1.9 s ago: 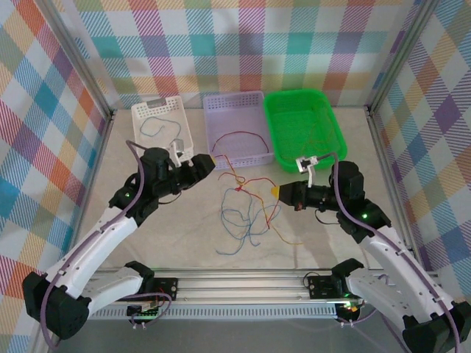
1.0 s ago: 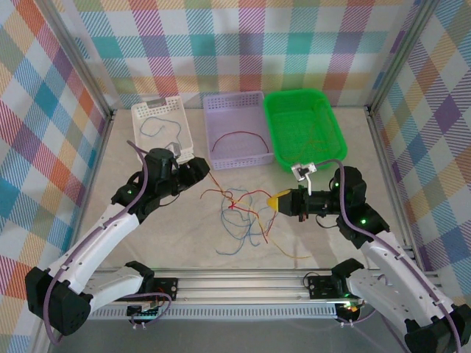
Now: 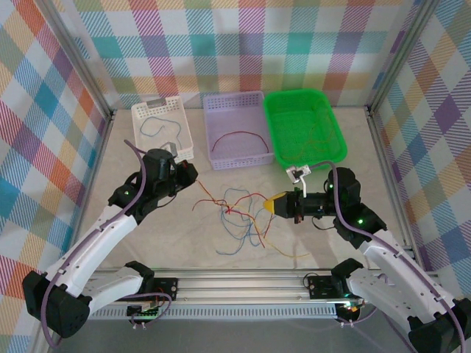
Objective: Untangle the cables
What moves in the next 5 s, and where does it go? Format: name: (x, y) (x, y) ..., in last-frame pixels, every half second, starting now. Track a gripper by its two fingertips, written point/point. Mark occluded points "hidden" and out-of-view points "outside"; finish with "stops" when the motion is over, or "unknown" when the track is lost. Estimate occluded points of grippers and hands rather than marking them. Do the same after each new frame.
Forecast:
red cable: (246, 203) (252, 190) (262, 190) (272, 191) (315, 184) (316, 162) (290, 149) (263, 136) (237, 124) (236, 127) (235, 131)
red cable: (231, 210) (208, 185) (198, 186) (188, 188) (166, 196) (184, 201) (185, 202) stops
yellow cable: (252, 219) (225, 191) (214, 190) (202, 190) (185, 206) (199, 207) (201, 208) (203, 209) stops
robot's left gripper: (194, 170)/(194, 170) (162, 159)/(162, 159) (148, 158)/(148, 158) (143, 164)/(143, 164) (130, 167)/(130, 167) (149, 171)/(149, 171) (152, 171)/(152, 171) stops
robot's right gripper: (264, 204)/(264, 204) (278, 197)/(279, 197) (304, 201)/(304, 201) (320, 199)/(320, 199) (341, 197)/(342, 198) (333, 168)/(333, 168) (302, 133)/(302, 134) (274, 111)/(275, 111) (252, 125)/(252, 125) (250, 133)/(253, 133) (247, 130)/(255, 130)

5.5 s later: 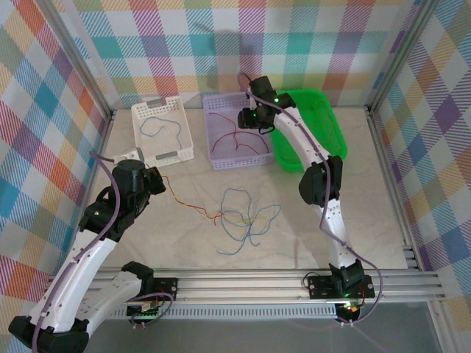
red cable: (188, 204) (198, 205) (205, 206) (207, 207) (208, 208) (228, 198) (261, 179) (294, 160) (318, 156) (324, 154) (293, 143)
yellow cable: (205, 210) (216, 213) (223, 216) (224, 216) (224, 218) (221, 207) (216, 187) (210, 166) (195, 168) (191, 187) (196, 195)
blue cable: (250, 229) (255, 229) (259, 229) (261, 229) (261, 230) (260, 230) (260, 230) (260, 230) (260, 230) (258, 232) (257, 234)
blue cable: (239, 214) (247, 216) (252, 217) (253, 218) (254, 218) (254, 219) (254, 219) (253, 219) (253, 219) (250, 223) (247, 225)
robot's left gripper: (155, 172)/(155, 172) (165, 171)/(165, 171) (176, 171)/(176, 171) (177, 171)/(177, 171) (177, 170)/(177, 170) (173, 172)/(173, 172) (162, 166)/(162, 166) (139, 169)/(139, 169) (134, 169)/(134, 169) (129, 174)/(129, 174) (141, 177)/(141, 177)
robot's right gripper: (242, 124)/(253, 123) (203, 157)/(212, 153) (187, 183)/(193, 178) (186, 180)/(190, 176) (186, 182)/(187, 181) (212, 167)/(212, 167) (271, 139)/(271, 139) (341, 140)/(342, 140) (360, 143)/(360, 143) (373, 143)/(373, 144) (316, 118)/(317, 119)

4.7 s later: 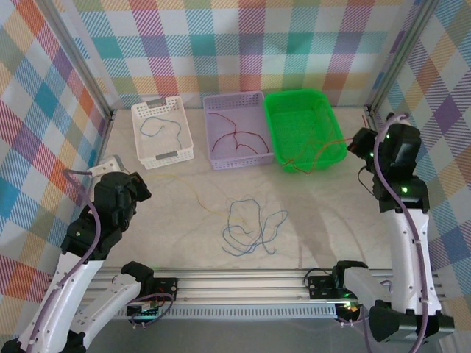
red cable: (323, 152) (273, 136) (259, 141) (245, 146) (236, 150) stops
yellow cable: (194, 195) (197, 195) (198, 195) (198, 195) (199, 195) (199, 195) (202, 195) (210, 196) (213, 200) (213, 204) (223, 162)
robot's left gripper: (135, 175)/(135, 175) (141, 177)/(141, 177) (142, 177)/(142, 177) (143, 176)/(143, 176) (143, 176)/(143, 176) (143, 176)/(143, 176) (147, 177)/(147, 177) (154, 174)/(154, 174) (154, 173)/(154, 173) (153, 174)/(153, 174) (159, 170)/(161, 170)
robot's right gripper: (360, 132)/(361, 132) (301, 106)/(301, 106) (266, 97)/(266, 97) (253, 124)/(253, 124) (253, 140)/(254, 140) (249, 141)/(258, 138) (238, 115)/(254, 111) (213, 175)/(223, 168) (201, 192)/(209, 185) (207, 193)/(207, 193) (225, 146)/(225, 146)

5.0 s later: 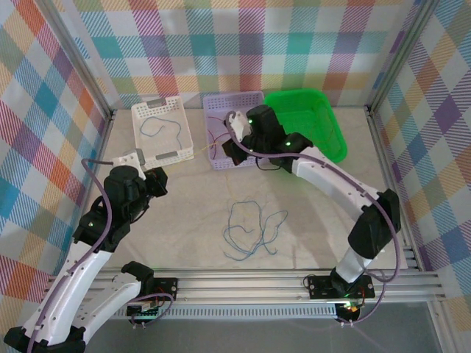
yellow cable: (223, 162) (266, 122) (291, 115) (298, 125) (302, 130) (306, 129) stops
robot's left gripper: (159, 170)/(161, 170) (150, 174)/(163, 169) (151, 174)/(164, 170) (152, 175)/(165, 170) (152, 175)/(166, 170) (152, 175)/(166, 171) (156, 176)/(169, 172) (184, 186)/(197, 184) (211, 206)/(224, 208) (222, 222)/(234, 226) (227, 228)/(235, 230)
robot's right gripper: (225, 145)/(226, 145) (286, 97)/(286, 97) (315, 85)/(316, 86) (321, 120)/(321, 120) (315, 127)/(315, 127) (310, 127)/(319, 128) (303, 120)/(319, 123) (288, 182)/(305, 184) (287, 186)/(310, 189) (291, 185)/(315, 187) (291, 185)/(315, 187)

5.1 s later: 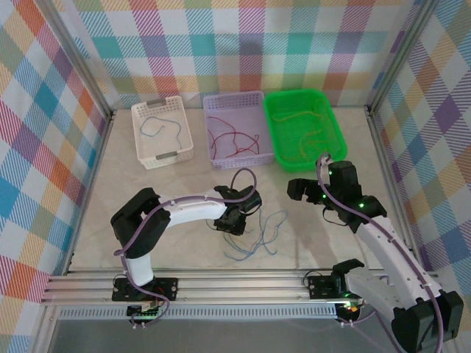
blue cable: (257, 236) (257, 236) (257, 237) (249, 228) (238, 211) (235, 202) (247, 197) (262, 191) (279, 180) (275, 178) (266, 176)
blue cable: (248, 227) (248, 227) (249, 227) (243, 216) (233, 196) (234, 197) (244, 218) (245, 212) (257, 211) (263, 218) (263, 218)
robot's left gripper: (227, 228)/(235, 230) (224, 230)/(234, 234) (224, 236)/(230, 237) (223, 228)/(223, 228) (217, 179)/(217, 179) (226, 182)/(226, 182) (232, 183)/(232, 183) (222, 185)/(225, 187) (216, 190)/(228, 194) (231, 183)/(244, 189) (247, 183)/(257, 190)
robot's right gripper: (291, 185)/(315, 187) (291, 185)/(315, 187) (291, 185)/(315, 187) (291, 185)/(315, 187) (289, 186)/(312, 188) (263, 185)/(280, 179) (241, 191)/(257, 182) (279, 170)/(280, 170) (293, 152)/(293, 151) (270, 149)/(271, 149) (253, 154)/(253, 154)

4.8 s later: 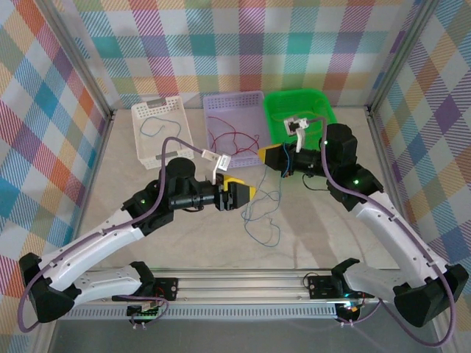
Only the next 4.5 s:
blue cable: (268, 176) (263, 177) (260, 178) (251, 168) (207, 153) (180, 136) (169, 121) (167, 128) stops
robot's left gripper: (244, 183)/(254, 189) (251, 183)/(260, 188) (255, 184)/(258, 186) (236, 177)/(236, 177) (188, 147)/(188, 147) (161, 120)/(161, 120) (144, 93)/(144, 93) (147, 108)/(147, 108) (154, 126)/(154, 126) (142, 109)/(142, 109)
robot's right gripper: (258, 152)/(259, 152) (243, 159)/(244, 159) (239, 161)/(239, 161) (243, 163)/(250, 160) (279, 155)/(302, 156) (283, 165)/(307, 165) (277, 173)/(299, 168) (274, 181)/(295, 175) (273, 184)/(293, 179) (270, 187)/(290, 183)

